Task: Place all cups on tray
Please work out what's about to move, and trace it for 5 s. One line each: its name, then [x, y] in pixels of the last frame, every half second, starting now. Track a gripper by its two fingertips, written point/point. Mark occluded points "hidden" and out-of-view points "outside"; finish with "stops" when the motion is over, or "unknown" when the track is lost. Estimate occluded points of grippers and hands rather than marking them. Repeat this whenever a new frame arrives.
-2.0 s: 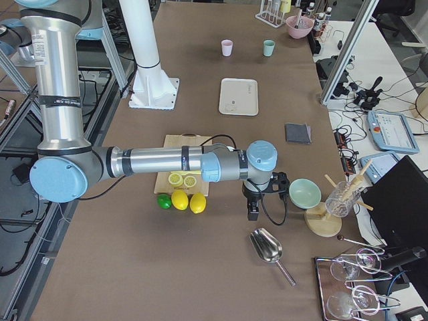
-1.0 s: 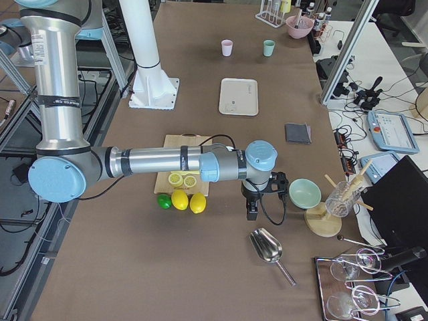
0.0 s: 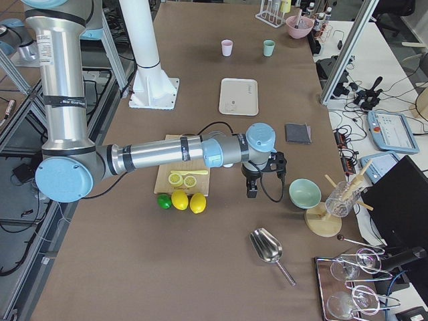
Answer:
cream cup: [228, 157] [228, 157] [228, 157] [228, 157] [232, 147] [237, 134] [235, 120] [233, 106] hidden hidden hidden
pink cup: [227, 47] [227, 47] [227, 47] [227, 47] [227, 47] [227, 47] [227, 47] [227, 47] [228, 53] [231, 62] [235, 72]
left gripper: [251, 197]/[251, 194] [246, 176]/[246, 173] [239, 165]/[239, 161] [233, 167]/[233, 163] [236, 155]/[236, 151] [239, 142]/[239, 138] [236, 126]/[236, 123] [233, 111]/[233, 107] [238, 112]/[238, 108] [248, 125]/[248, 122] [259, 138]/[259, 135]
right gripper: outside outside outside outside outside [245, 19]/[245, 16] [239, 28]/[239, 26] [231, 39]/[231, 37] [230, 49]/[230, 47] [232, 58]/[232, 55] [235, 67]/[235, 64]

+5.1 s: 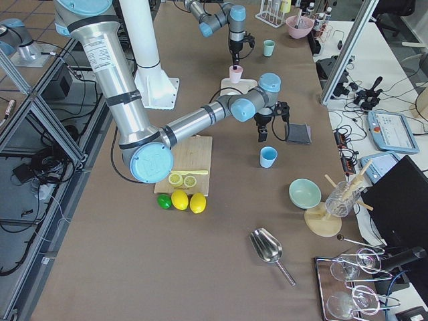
blue cup: [268, 157] [268, 157] [268, 157] [265, 141] [263, 125] [259, 111] [252, 105] [246, 99] stops
green cup: [269, 47] [269, 47] [269, 47] [269, 47] [269, 47] [269, 48] [269, 48] [270, 48] [271, 50] [271, 53] [269, 58]
left gripper: [262, 142]/[262, 138] [266, 155]/[266, 151] [270, 169]/[270, 165] [266, 151]/[266, 146] [262, 132]/[262, 128] [258, 116]/[258, 112] [251, 110]/[251, 106] [244, 104]/[244, 100] [246, 106]/[246, 103] [249, 110]/[249, 107] [252, 117]/[252, 113]
right gripper: [235, 70]/[235, 67] [236, 75]/[236, 72] [236, 80]/[236, 77] [245, 67]/[245, 64] [254, 53]/[254, 50] [262, 42]/[262, 39] [266, 42]/[266, 40] [270, 43]/[270, 41] [271, 46]/[271, 43] [271, 48]/[271, 46] [269, 53]/[269, 51]

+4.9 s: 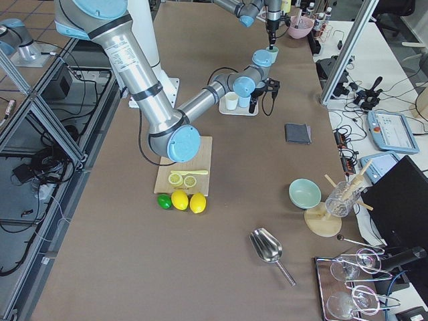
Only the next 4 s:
green cup: [272, 55] [262, 66] [252, 78] [246, 84] stops
left gripper: [251, 113]/[251, 110] [254, 126]/[254, 122] [257, 138]/[257, 135] [259, 153]/[259, 149] [260, 170]/[260, 167] [262, 188]/[262, 185] [263, 203]/[263, 199] [261, 207]/[261, 204] [259, 211]/[259, 208]
right gripper: [272, 50]/[272, 47] [262, 62]/[262, 59] [252, 74]/[252, 71] [249, 69]/[249, 66] [254, 43]/[254, 40] [257, 28]/[257, 25] outside outside outside

